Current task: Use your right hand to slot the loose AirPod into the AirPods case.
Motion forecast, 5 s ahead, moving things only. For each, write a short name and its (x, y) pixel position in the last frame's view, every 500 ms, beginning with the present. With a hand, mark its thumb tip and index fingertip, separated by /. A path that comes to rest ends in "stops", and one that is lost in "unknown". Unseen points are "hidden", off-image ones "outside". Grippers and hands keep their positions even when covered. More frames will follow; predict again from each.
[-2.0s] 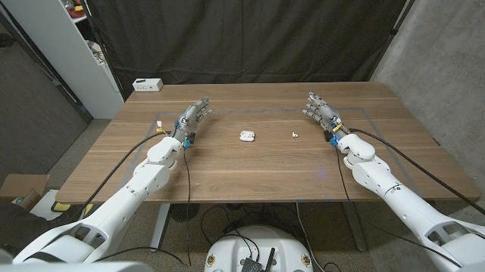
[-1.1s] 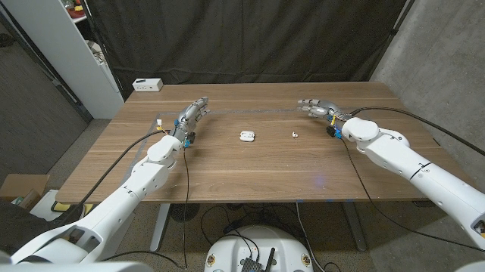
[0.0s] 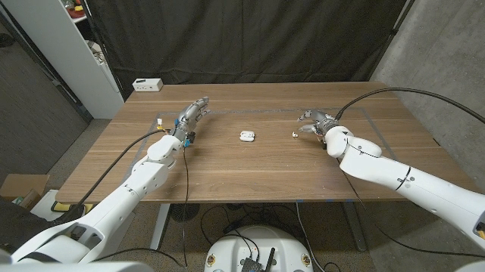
white AirPod earbud: (295, 135) (295, 135) (295, 135) (295, 135) (295, 135) (294, 135) (293, 135) (291, 134) (286, 133) (276, 132) (268, 134)
right robot hand: (299, 129)/(298, 120) (298, 133)/(296, 127) (297, 137)/(293, 134) (296, 137)/(293, 134) (296, 137)/(293, 134) (295, 137)/(292, 134) (294, 137)/(291, 134) (292, 136)/(289, 133) (287, 135)/(284, 132) (277, 134)/(274, 131) (270, 134)/(268, 132)

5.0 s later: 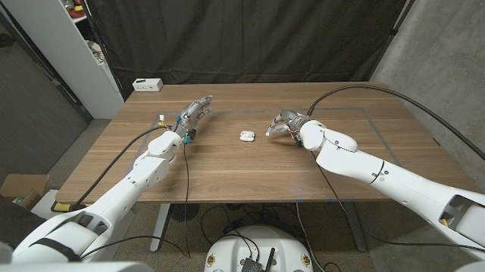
white AirPod earbud: (268, 134) (263, 134) (257, 134) (251, 133) (247, 133) (243, 133) stops
right robot hand: (270, 134)/(268, 132) (264, 134)/(263, 131) (259, 133)/(257, 131) (254, 132)/(252, 130) (250, 132)/(248, 130) (246, 132)/(244, 130) stops

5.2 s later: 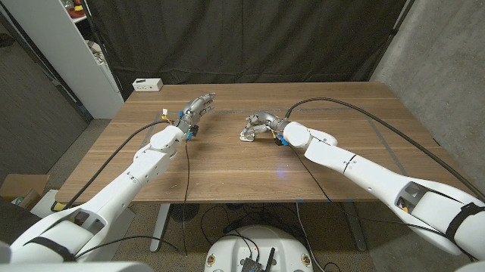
right robot hand: (245, 134)/(242, 132) (245, 133)/(243, 132) (245, 133)/(243, 132) (246, 133)/(243, 131) (248, 133)/(244, 131) (250, 135)/(245, 128) (249, 134)/(246, 123) (246, 134)/(247, 120) (246, 135)/(249, 121) stops

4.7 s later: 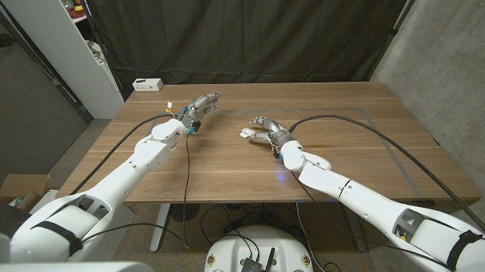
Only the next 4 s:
right robot hand: (249, 137)/(249, 122) (249, 138)/(250, 124) (250, 139)/(251, 126) (250, 141)/(252, 128) (249, 141)/(253, 130) (251, 137)/(253, 131) (255, 134)/(256, 130) (259, 131)/(261, 122) (262, 128)/(264, 116)

